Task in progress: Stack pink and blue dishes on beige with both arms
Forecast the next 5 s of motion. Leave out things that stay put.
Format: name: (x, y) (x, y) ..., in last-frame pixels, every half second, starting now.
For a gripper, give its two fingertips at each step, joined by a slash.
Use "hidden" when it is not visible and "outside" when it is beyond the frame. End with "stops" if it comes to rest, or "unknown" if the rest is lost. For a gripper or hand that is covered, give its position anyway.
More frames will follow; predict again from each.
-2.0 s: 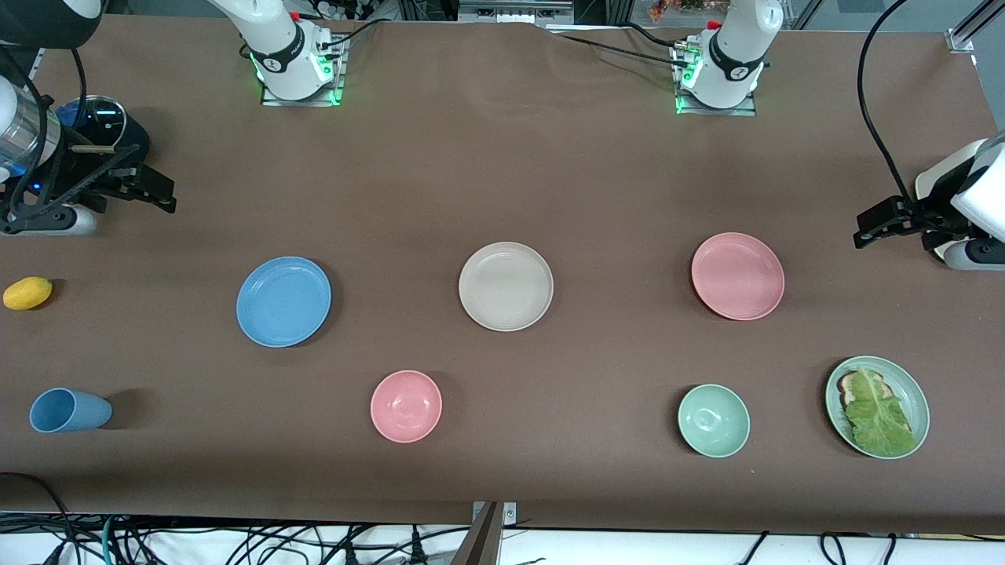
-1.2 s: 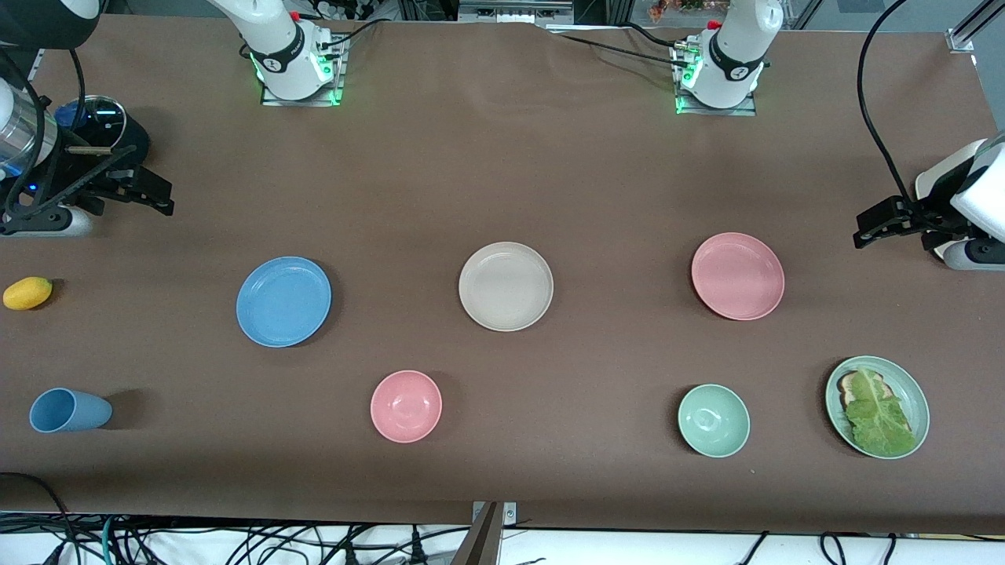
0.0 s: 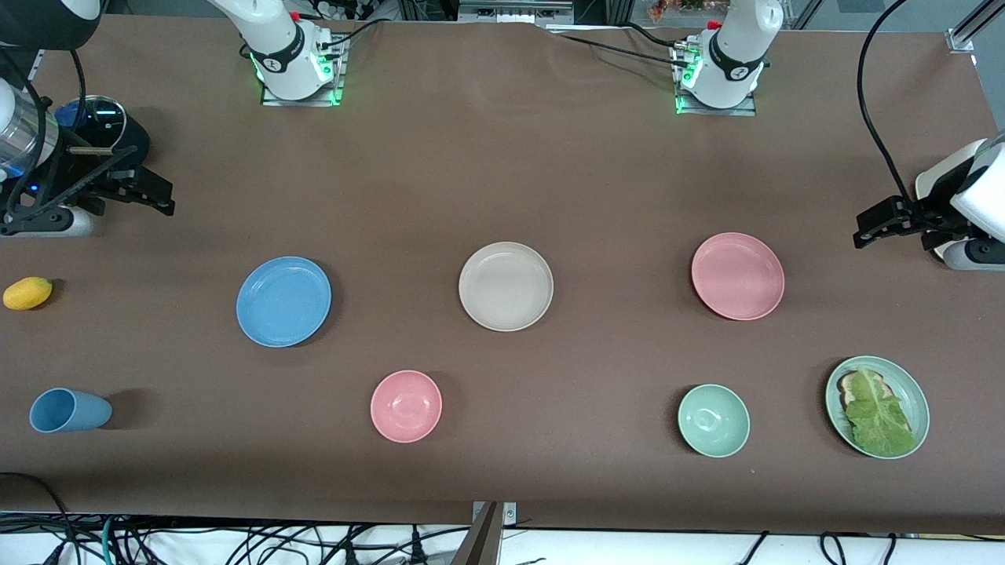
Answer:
pink plate: (738, 276) (738, 276) (738, 276) (738, 276) (738, 276) (738, 276) (738, 276) (738, 276) (736, 276) (733, 276) (667, 276)
robot's left gripper: (857, 242)/(920, 243) (857, 242)/(920, 244) (857, 242)/(920, 244) (856, 246)/(918, 247) (824, 269)/(880, 270) (777, 311)/(824, 311) (773, 305)/(814, 305) (765, 284)/(805, 288) (769, 282)/(783, 284) (776, 280)/(778, 280) (718, 273)/(720, 273)
robot's right gripper: (105, 210)/(168, 210) (105, 209)/(168, 209) (106, 208)/(169, 209) (106, 209)/(169, 209) (106, 209)/(169, 209) (103, 211)/(166, 212) (121, 223)/(182, 223) (160, 256)/(215, 255) (191, 289)/(239, 288) (206, 303)/(249, 303) (217, 299)/(258, 298)

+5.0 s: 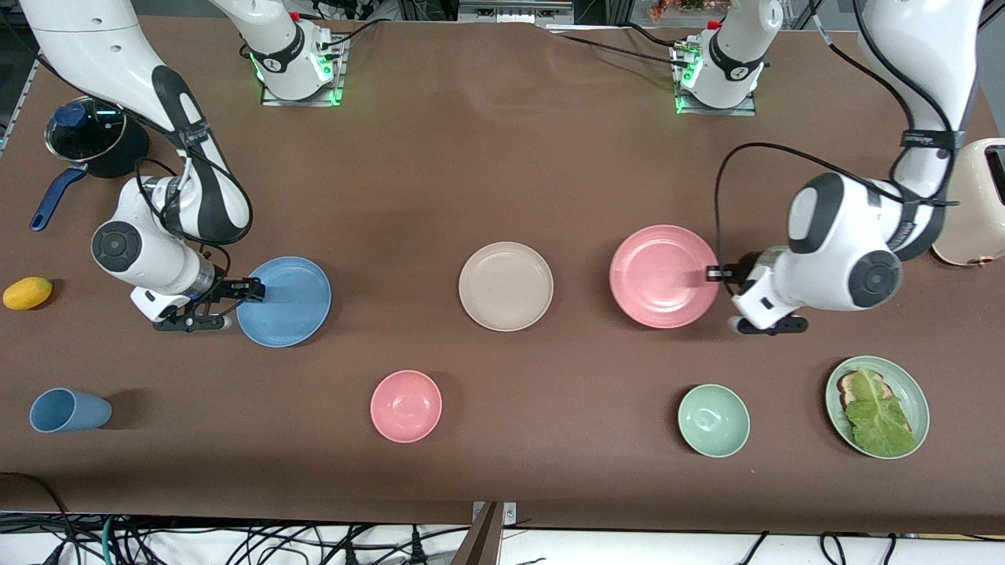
pink plate: (663, 276) (564, 273) (515, 270) (510, 277) (506, 284) (506, 286) (506, 286) (506, 286) (506, 286) (506, 286) hidden
blue plate: (284, 301) (284, 301) (284, 301) (284, 299) (284, 296) (289, 293) (358, 288) (467, 275) (507, 280) stops
robot's left gripper: (712, 272)/(714, 272) (611, 265)/(614, 265) (557, 259)/(559, 259) (556, 272)/(582, 267) (625, 295)/(668, 288) (734, 302)/(776, 300) (806, 282)/(854, 286) (848, 240)/(906, 244) (860, 203)/(925, 209) (860, 198)/(925, 203) (846, 199)/(910, 204)
robot's right gripper: (217, 299)/(257, 298) (218, 297)/(250, 297) (227, 295)/(248, 295) (234, 295)/(243, 295) (237, 295)/(239, 295) (223, 292)/(224, 292) (304, 285)/(306, 285) (421, 264)/(423, 265) (457, 266)/(459, 267) (454, 272)/(455, 273) (449, 272)/(461, 275)

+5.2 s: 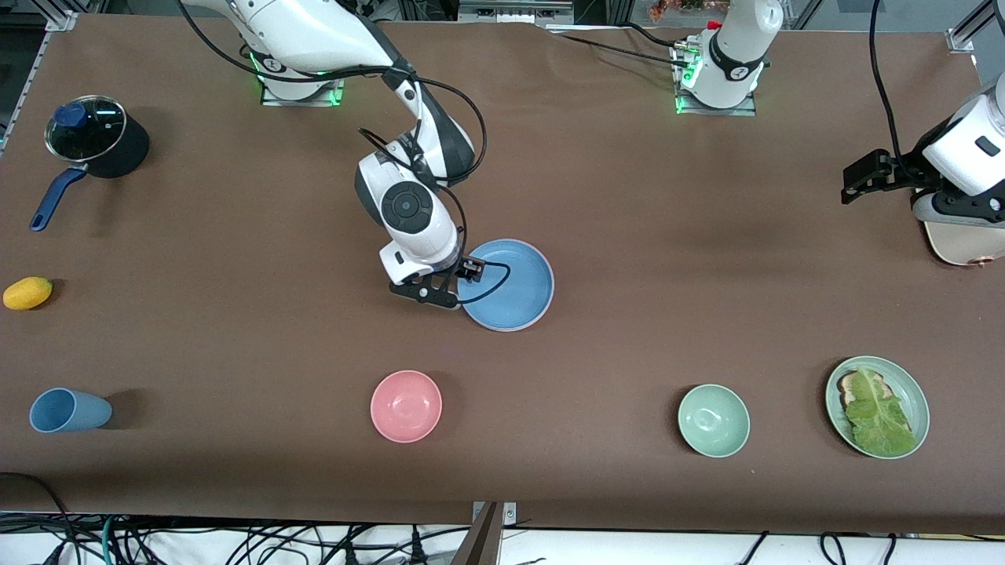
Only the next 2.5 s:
robot's right gripper: (442, 271)/(468, 278) (367, 286)/(411, 301) (271, 254)/(323, 262) (199, 212)/(255, 216) (169, 202)/(226, 203) (168, 199)/(227, 198)

